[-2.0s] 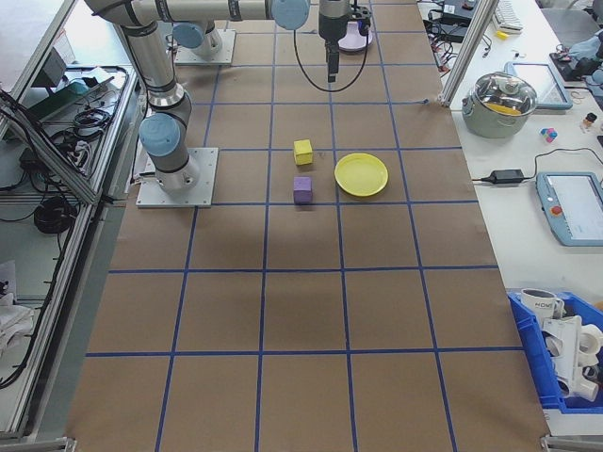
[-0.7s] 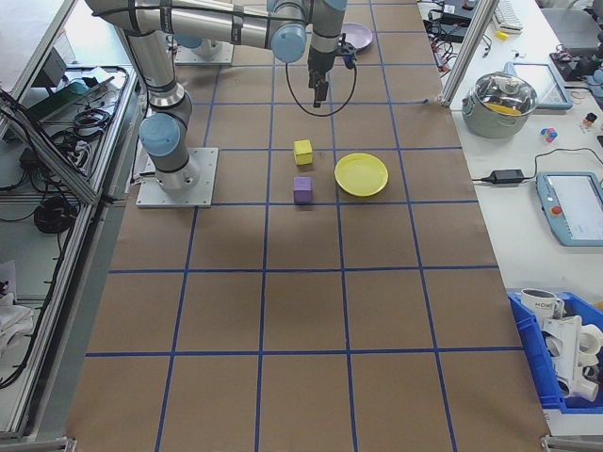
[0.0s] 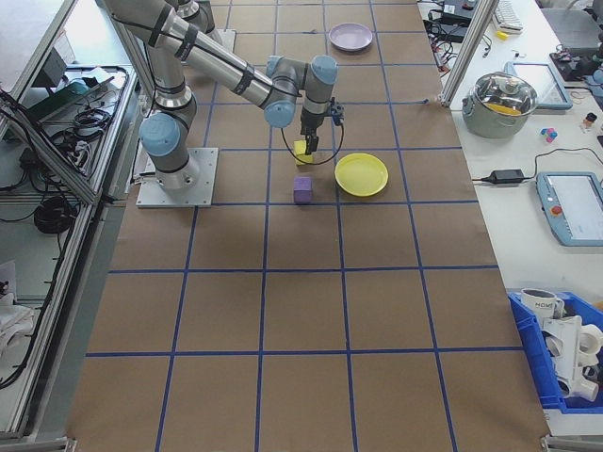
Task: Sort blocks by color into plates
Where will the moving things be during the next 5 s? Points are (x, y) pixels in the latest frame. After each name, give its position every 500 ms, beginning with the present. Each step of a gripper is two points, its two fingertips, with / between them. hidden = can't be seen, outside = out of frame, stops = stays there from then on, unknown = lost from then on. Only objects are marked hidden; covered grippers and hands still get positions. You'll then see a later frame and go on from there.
yellow block: (302, 152) (303, 152) (322, 155) (342, 159) (356, 162) (359, 166) stops
purple block: (302, 189) (302, 189) (302, 189) (302, 189) (302, 189) (302, 189) (302, 189) (302, 188) (301, 188) (302, 169) (305, 139)
right gripper: (309, 155)/(310, 145) (306, 163)/(307, 153) (325, 165)/(328, 155) (345, 167)/(348, 158) (359, 169)/(363, 161) (361, 170)/(367, 162) (356, 175)/(362, 166) (335, 185)/(340, 175) (315, 195)/(317, 185) (308, 179)/(310, 169) (310, 148)/(312, 138)

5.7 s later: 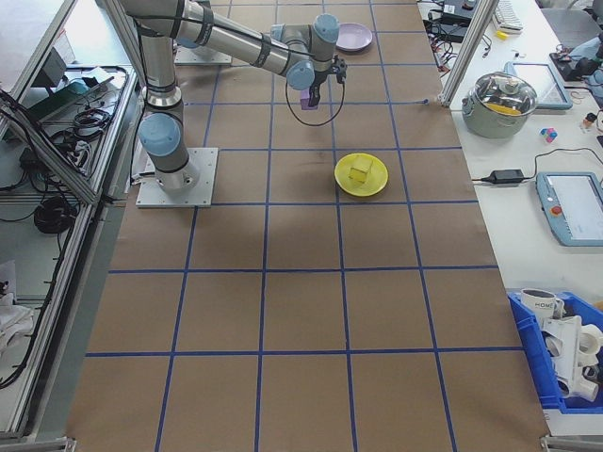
purple block: (309, 99) (308, 92) (307, 86) (307, 87) (307, 88) (307, 88) (307, 88) (307, 88) (309, 88) stops
right gripper: (312, 106)/(314, 98) (312, 97)/(313, 89) (312, 89)/(313, 80) (319, 95)/(320, 87) (326, 100)/(326, 93) (324, 93)/(324, 86) (323, 86)/(323, 79) (321, 79)/(321, 73) stops
left gripper: outside outside outside outside outside outside outside (312, 78)/(304, 63) (312, 83)/(305, 69) (313, 87)/(307, 75) (314, 89)/(310, 77)

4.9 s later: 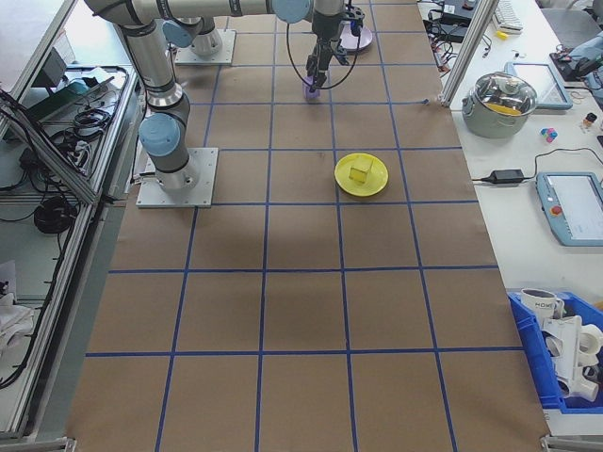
purple block: (311, 88) (319, 68) (332, 41) (341, 29) (345, 32) stops
left gripper: (313, 91)/(309, 80) (319, 73)/(315, 63) (332, 45)/(329, 37) (342, 33)/(339, 25) (346, 36)/(344, 28) (346, 32)/(343, 24) outside outside outside outside outside

